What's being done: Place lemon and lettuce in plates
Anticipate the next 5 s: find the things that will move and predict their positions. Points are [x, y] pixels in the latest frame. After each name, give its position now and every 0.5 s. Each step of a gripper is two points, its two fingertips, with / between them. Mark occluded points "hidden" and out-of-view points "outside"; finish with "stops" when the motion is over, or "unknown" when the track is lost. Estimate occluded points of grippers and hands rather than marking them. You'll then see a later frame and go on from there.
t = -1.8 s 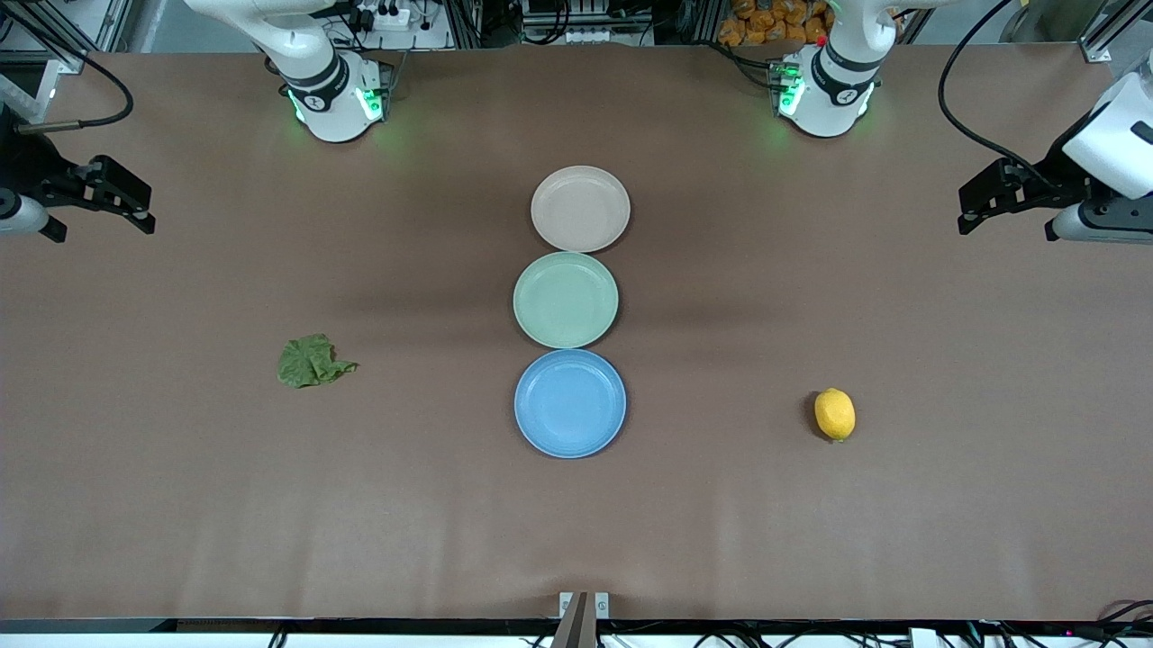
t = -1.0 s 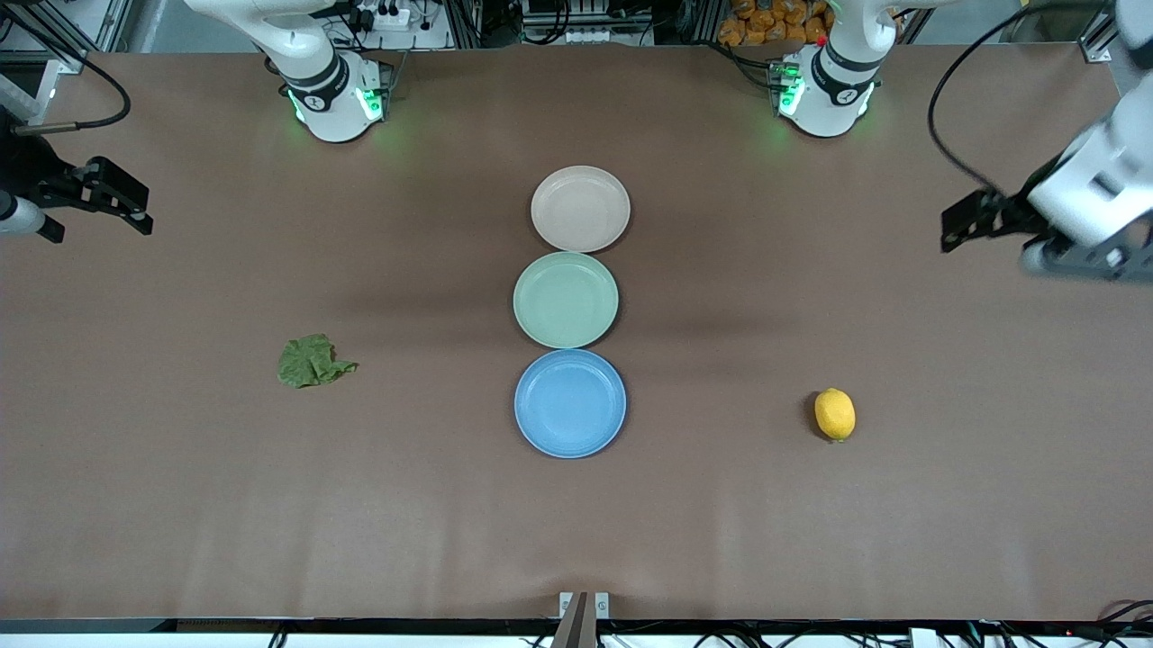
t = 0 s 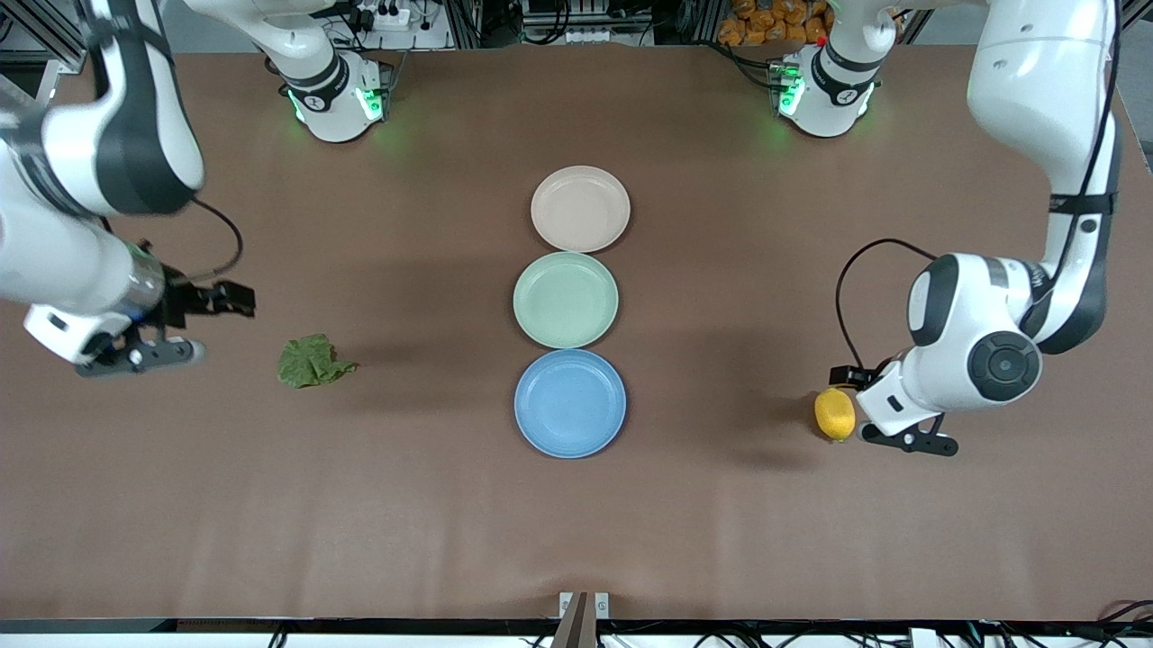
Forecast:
yellow lemon: [834, 414] [834, 414] [834, 414] [820, 417] [755, 414] [669, 395] [608, 386] [582, 382] [576, 376] stops
green lettuce leaf: [314, 362] [314, 362] [314, 362] [314, 362] [314, 362] [314, 362] [314, 363] [314, 364] [331, 359] [369, 339] [449, 300]
robot's left gripper: [840, 382]/[895, 390] [815, 403]/[865, 410] [813, 408]/[860, 414] [813, 417]/[846, 421] [737, 415]/[773, 418] [656, 397]/[693, 397] [573, 387]/[607, 385] [570, 385]/[601, 381] [558, 375]/[591, 370] [556, 387]/[603, 380] [597, 395]/[650, 383]
robot's right gripper: [187, 322]/[250, 312] [245, 338]/[296, 337] [279, 345]/[325, 348] [290, 346]/[335, 349] [289, 346]/[329, 350] [292, 346]/[328, 349] [304, 349]/[318, 350] [305, 345]/[305, 345] [312, 336]/[313, 336] [362, 310]/[363, 310] [466, 261]/[467, 261]

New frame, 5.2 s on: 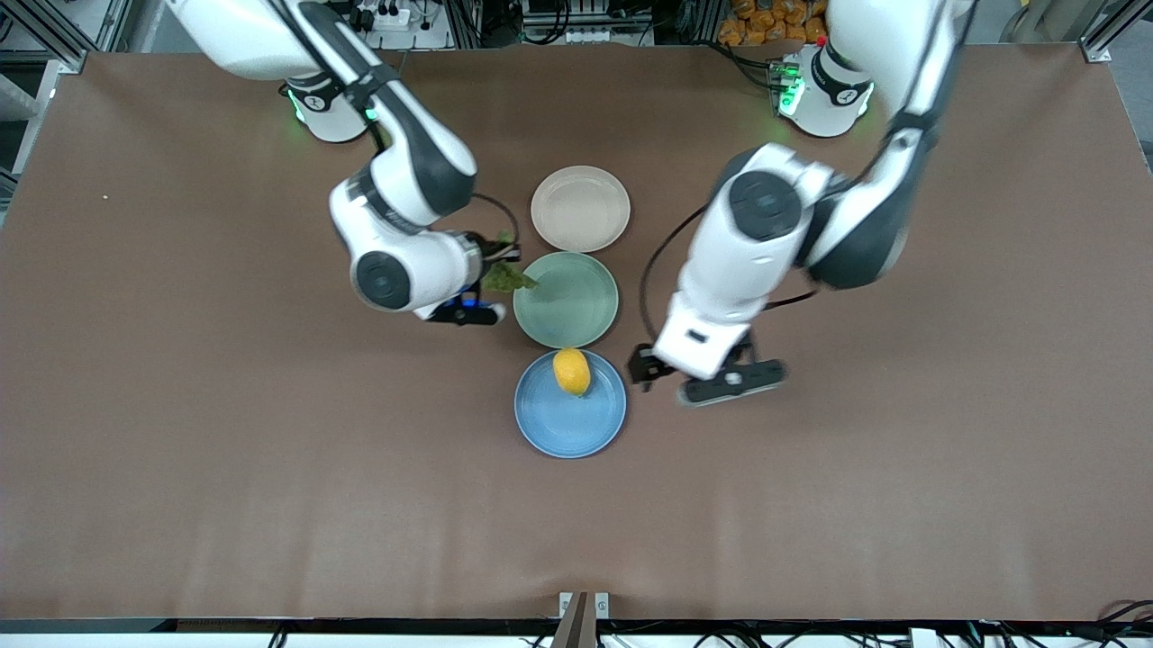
green lettuce leaf: [501, 277] [580, 223] [576, 218] stops
robot's left gripper: [644, 387]/[702, 372] [804, 348]/[875, 343] [892, 311]/[968, 306] [924, 275]/[999, 270] [936, 261]/[1012, 256] [965, 252]/[1042, 245] [963, 246]/[1041, 238] [958, 244]/[1036, 237] [955, 243]/[1032, 237] [953, 244]/[1030, 238] [946, 244]/[1023, 239]
robot's right gripper: [501, 245]/[502, 245] [576, 205]/[577, 205] [578, 190]/[579, 190] [567, 189]/[583, 189] [527, 221]/[574, 222] [435, 300]/[488, 292] [304, 321]/[370, 313] [227, 266]/[301, 259] [176, 285]/[249, 277] [143, 272]/[218, 267] [173, 263]/[246, 258]

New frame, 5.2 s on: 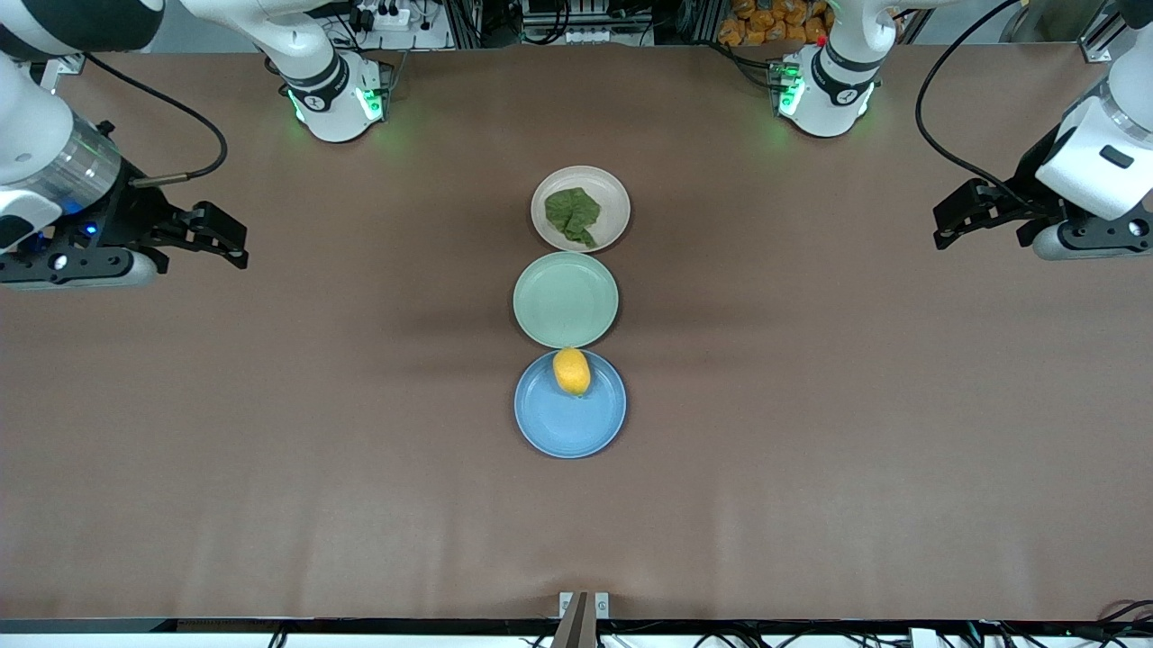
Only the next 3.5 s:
robot's left gripper: [939, 244]/[1016, 239] [931, 245]/[1007, 242] [922, 245]/[999, 243] stops
robot's right gripper: [170, 266]/[243, 262] [160, 268]/[233, 264] [159, 267]/[232, 264] [155, 263]/[229, 260] [144, 261]/[219, 260] [140, 261]/[215, 259] [133, 261]/[208, 260] [114, 261]/[189, 262]

